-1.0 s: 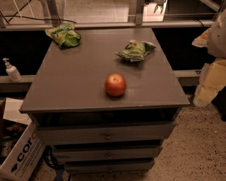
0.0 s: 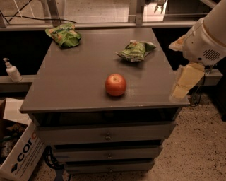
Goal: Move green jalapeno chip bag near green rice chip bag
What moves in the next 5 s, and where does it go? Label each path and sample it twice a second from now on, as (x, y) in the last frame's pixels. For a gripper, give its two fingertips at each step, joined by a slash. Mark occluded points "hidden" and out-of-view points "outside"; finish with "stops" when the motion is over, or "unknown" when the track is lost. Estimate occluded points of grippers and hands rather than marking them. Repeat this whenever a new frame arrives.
robot gripper with yellow fingers: (174, 99)/(170, 47) (155, 94)/(153, 46) (155, 93)/(153, 46) (152, 85)/(154, 39) (149, 73)/(154, 29) (144, 67)/(151, 27) (140, 63)/(149, 27) (137, 62)/(147, 30) (134, 63)/(143, 35) (134, 58)/(139, 39) (134, 56)/(137, 42)

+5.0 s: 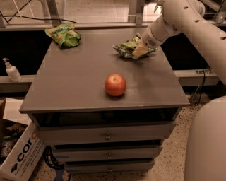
dark green jalapeno chip bag: (134, 48) (129, 44) (121, 37) (115, 33) (111, 32) (103, 34) (95, 35) (86, 36) (81, 38) (84, 41) (85, 42)
robot gripper with yellow fingers: (134, 56)/(137, 42) (130, 44)/(131, 37) (123, 37)/(125, 30) (118, 33)/(119, 26) (114, 32)/(115, 24) (106, 34)/(107, 27) (97, 35)/(98, 28) (89, 36)/(89, 29) (85, 38)/(85, 30) (90, 49)/(87, 21) (92, 54)/(89, 17)

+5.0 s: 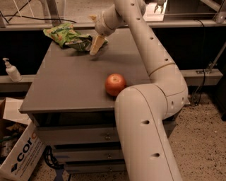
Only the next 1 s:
robot gripper with yellow fingers: (92, 54)/(89, 17) (100, 48)/(105, 12) (111, 44)/(123, 9)

